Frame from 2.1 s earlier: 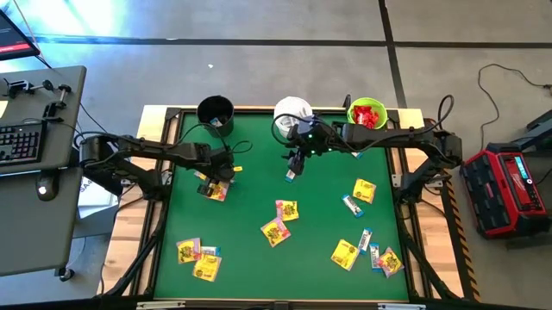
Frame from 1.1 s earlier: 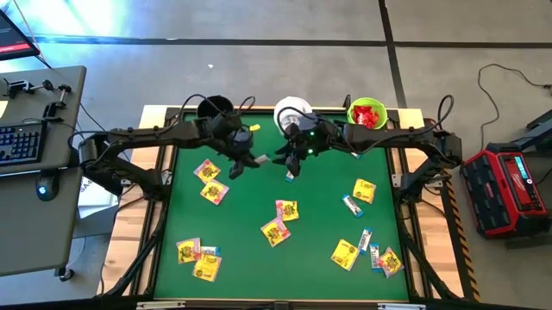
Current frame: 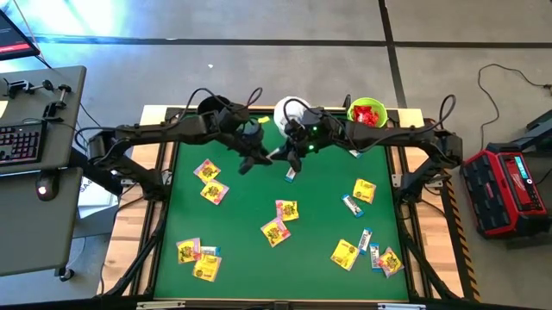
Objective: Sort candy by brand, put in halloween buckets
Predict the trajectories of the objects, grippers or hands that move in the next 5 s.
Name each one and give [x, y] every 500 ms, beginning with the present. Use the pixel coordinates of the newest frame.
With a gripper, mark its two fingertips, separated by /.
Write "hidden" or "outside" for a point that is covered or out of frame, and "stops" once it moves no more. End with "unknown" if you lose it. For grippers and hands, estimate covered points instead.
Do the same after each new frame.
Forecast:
blue and white candy bar: [274, 154] [285, 121] [288, 120] [289, 121] stops
robot's left gripper: [272, 158]/[272, 162] [264, 138]/[266, 145] stops
robot's right gripper: [272, 157]/[272, 156] [287, 118]/[287, 118] [294, 118]/[295, 118] [295, 116]/[300, 114] [313, 120]/[319, 116] [333, 150]/[338, 145] [340, 148]/[344, 143] [342, 146]/[346, 141] [331, 149]/[332, 141] [339, 149]/[339, 141] [342, 148]/[343, 143]

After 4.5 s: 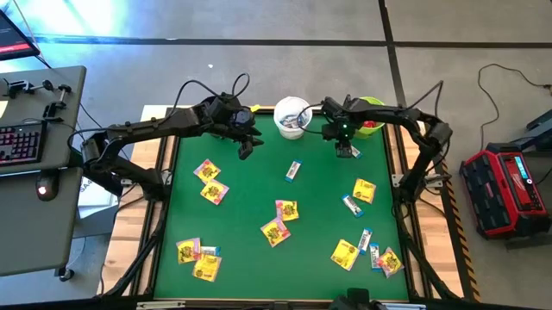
robot's right gripper: [339, 149]/[339, 141] [342, 148]/[343, 143] [339, 151]/[339, 151] [337, 152]/[338, 149] [344, 152]/[345, 143] [343, 152]/[344, 147] [336, 153]/[336, 153] [332, 153]/[332, 153] [343, 159]/[341, 153] [339, 157]/[339, 156] [311, 136]/[311, 136]

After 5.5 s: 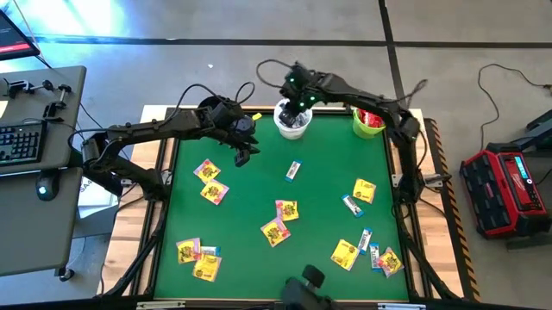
robot's right gripper: [286, 111]/[286, 111] [292, 117]/[293, 116] [288, 117]/[292, 111] [274, 109]/[274, 109] [286, 125]/[286, 125] [325, 185]/[325, 185] [342, 205]/[352, 200] [340, 197]/[349, 192] [343, 199]/[345, 197] [345, 201]/[346, 201] [355, 222]/[357, 213]

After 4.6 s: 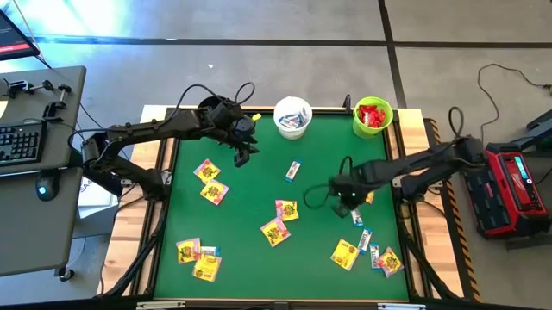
blue and white candy bar: [356, 215] [356, 215] [356, 215] [355, 214] [354, 213] [350, 210] [334, 187] [317, 146] [297, 119] [288, 119] [288, 120]
robot's right gripper: [348, 206]/[350, 204] [357, 222]/[359, 213] [361, 229]/[361, 220] [359, 229]/[359, 222] [357, 225]/[357, 224] [352, 219]/[352, 219] [338, 194]/[338, 194] [321, 147]/[321, 147] [300, 107]/[300, 107] [291, 110]/[291, 110] [289, 116]/[291, 115]

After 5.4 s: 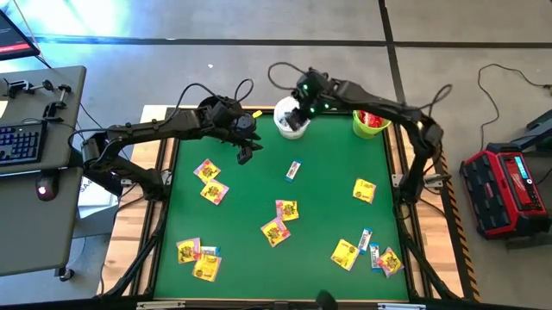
robot's left gripper: [260, 139]/[262, 147] [260, 139]/[262, 147] [260, 140]/[262, 148] [260, 140]/[262, 148] [260, 140]/[262, 148] [260, 141]/[262, 149] [259, 146]/[261, 154] [264, 154]/[264, 163] [272, 161]/[270, 171] [287, 162]/[287, 171] [292, 161]/[292, 170]
robot's right gripper: [290, 119]/[293, 117] [296, 161]/[297, 161] [293, 165]/[297, 159] [296, 167]/[298, 164] [298, 164]/[298, 164] [297, 176]/[298, 172] [298, 165]/[298, 163] [296, 166]/[296, 166] stops

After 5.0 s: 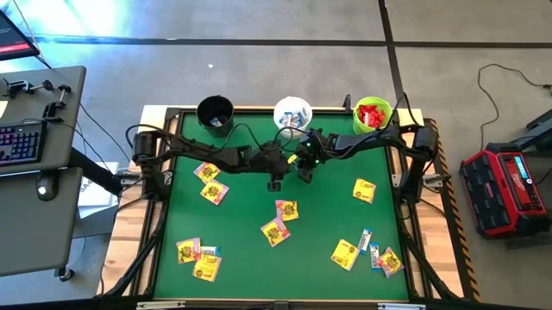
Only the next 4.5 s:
blue and white candy bar: hidden hidden hidden hidden hidden [286, 158] [286, 115] [292, 115] [294, 117] [296, 118]
robot's left gripper: [292, 161]/[292, 170] [294, 164]/[293, 173] [293, 165]/[292, 173] [293, 166]/[293, 171] [293, 169]/[293, 169] [286, 156]/[286, 156] [287, 109]/[287, 109] [291, 115]/[291, 115] [289, 119]/[289, 121] [290, 110]/[292, 116]
robot's right gripper: [295, 167]/[295, 167] [295, 168]/[295, 168] [295, 169]/[295, 169] [294, 168]/[294, 168] [294, 168]/[294, 168] [297, 157]/[297, 157] [298, 150]/[301, 145] [302, 147]/[302, 147] [305, 144]/[305, 144] [313, 153]/[314, 153]

